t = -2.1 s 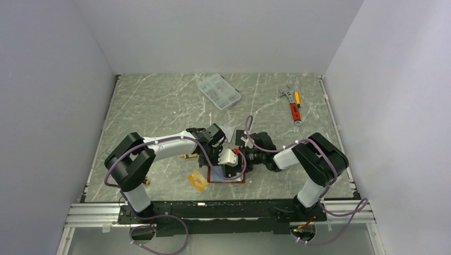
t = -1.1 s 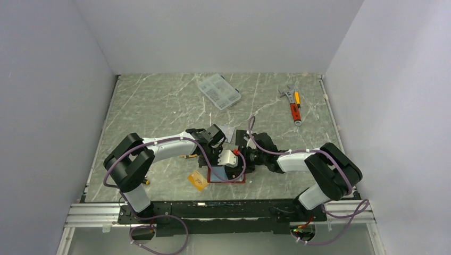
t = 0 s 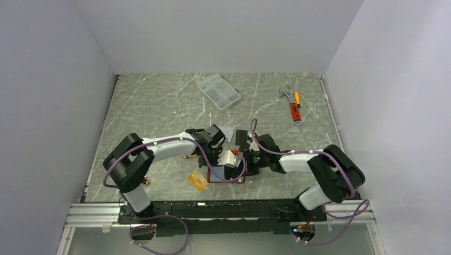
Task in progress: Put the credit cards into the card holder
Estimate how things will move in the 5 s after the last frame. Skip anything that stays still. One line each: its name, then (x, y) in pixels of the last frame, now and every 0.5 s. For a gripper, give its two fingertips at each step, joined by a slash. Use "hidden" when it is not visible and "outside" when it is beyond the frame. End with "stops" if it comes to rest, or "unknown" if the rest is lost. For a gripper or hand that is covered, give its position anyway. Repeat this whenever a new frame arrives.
black credit card: (231, 172) (230, 172) (229, 172) (227, 172) (225, 172) (222, 172) (220, 172) stops
robot's right gripper: (234, 174)/(234, 175) (233, 173)/(233, 173) (232, 172)/(232, 173) (226, 173)/(227, 173) (229, 170)/(232, 171) (229, 171)/(229, 171) (226, 171)/(226, 171) (237, 160)/(244, 162) (240, 178)/(251, 181) (234, 173)/(241, 176) (231, 171)/(237, 174)

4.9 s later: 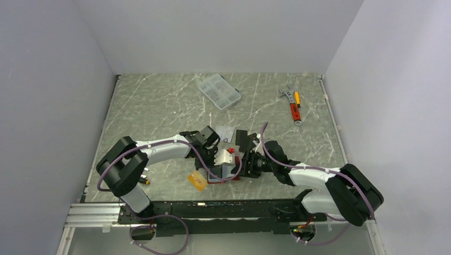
red card holder: (223, 170) (224, 170) (225, 169) (226, 169) (226, 169) (226, 169) (227, 169) (231, 163) (227, 142) (222, 137) (225, 149)
black credit card: (217, 171) (218, 171) (218, 171) (219, 171) (220, 171) (220, 171) (221, 172) (226, 164) (219, 144) (214, 139) hidden
robot's left gripper: (207, 169)/(207, 169) (207, 168)/(207, 168) (207, 169)/(207, 169) (208, 169)/(208, 169) (208, 169)/(208, 169) (208, 169)/(208, 169) (209, 171)/(209, 171) (209, 165)/(209, 165) (203, 135)/(203, 135) (214, 142)/(214, 142) (216, 153)/(216, 153)
robot's right gripper: (231, 171)/(237, 174) (233, 170)/(240, 172) (231, 171)/(237, 172) (233, 169)/(238, 170) (233, 170)/(239, 172) (230, 170)/(237, 170) (233, 173)/(239, 173) (239, 164)/(239, 164) (236, 148)/(236, 148) (230, 142)/(230, 142) (227, 146)/(227, 146)

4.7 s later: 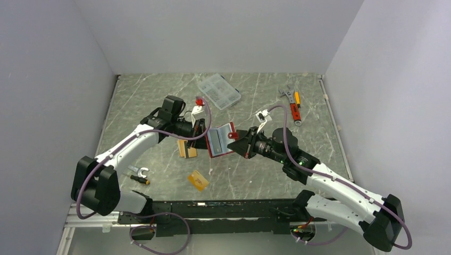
red card holder: (221, 140) (227, 154) (233, 168) (236, 172) (237, 173) stops
robot's left gripper: (215, 148)/(215, 148) (218, 157)/(218, 157) (223, 167)/(223, 167) (229, 168)/(229, 168) (234, 169)/(234, 169) (235, 172)/(235, 172) (235, 173)/(235, 173) (235, 172)/(234, 173) (238, 156)/(235, 171) (227, 168)/(223, 174) (235, 173)/(229, 178)
robot's right gripper: (229, 144)/(229, 144) (225, 153)/(225, 153) (233, 172)/(233, 172) (236, 174)/(242, 175) (244, 171)/(251, 173) (251, 170)/(254, 170) (246, 168)/(246, 168) (243, 172)/(243, 172) (244, 172)/(244, 172) stops

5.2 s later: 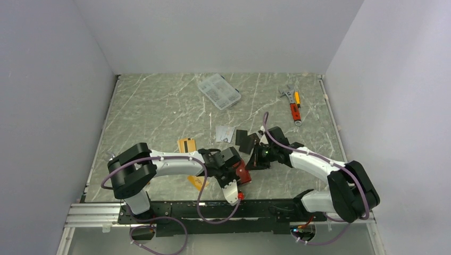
robot's right gripper: (246, 168)/(246, 168) (245, 152)/(253, 152) (251, 161)/(257, 160) (251, 163)/(256, 163) (252, 163)/(253, 163) (252, 163)/(252, 163) (246, 166)/(246, 166) (242, 169)/(242, 169) stops

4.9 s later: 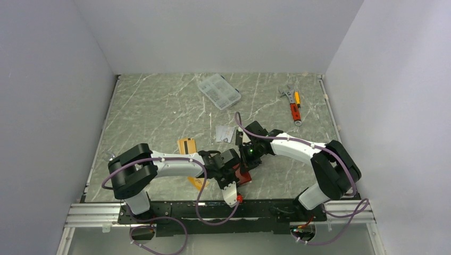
robot's left gripper: (233, 178)/(232, 178) (233, 178)/(232, 178) (233, 178)/(232, 178) (233, 178)/(232, 178) (233, 178)/(232, 178) (233, 178)/(232, 178) (233, 178)/(232, 178) (233, 178)/(232, 178) (234, 176)/(230, 179) (232, 174)/(229, 177) (225, 167)/(222, 171)

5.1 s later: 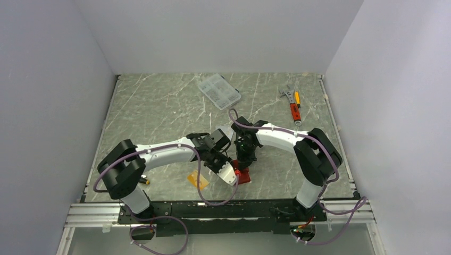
robot's left gripper: (224, 165)/(221, 169) (212, 150)/(208, 159) (193, 141)/(192, 150) (187, 142)/(186, 150) (213, 163)/(210, 169) (228, 168)/(223, 174) (230, 174)/(226, 179) (229, 176)/(225, 180) (230, 175)/(226, 180) (229, 175)/(225, 179) (234, 170)/(230, 175)
robot's right gripper: (241, 173)/(241, 173) (242, 173)/(242, 173) (237, 169)/(241, 169) (227, 144)/(235, 143) (240, 167)/(250, 166) (243, 168)/(248, 167) (245, 167)/(247, 167) (244, 165)/(245, 165) (244, 166)/(244, 166) stops

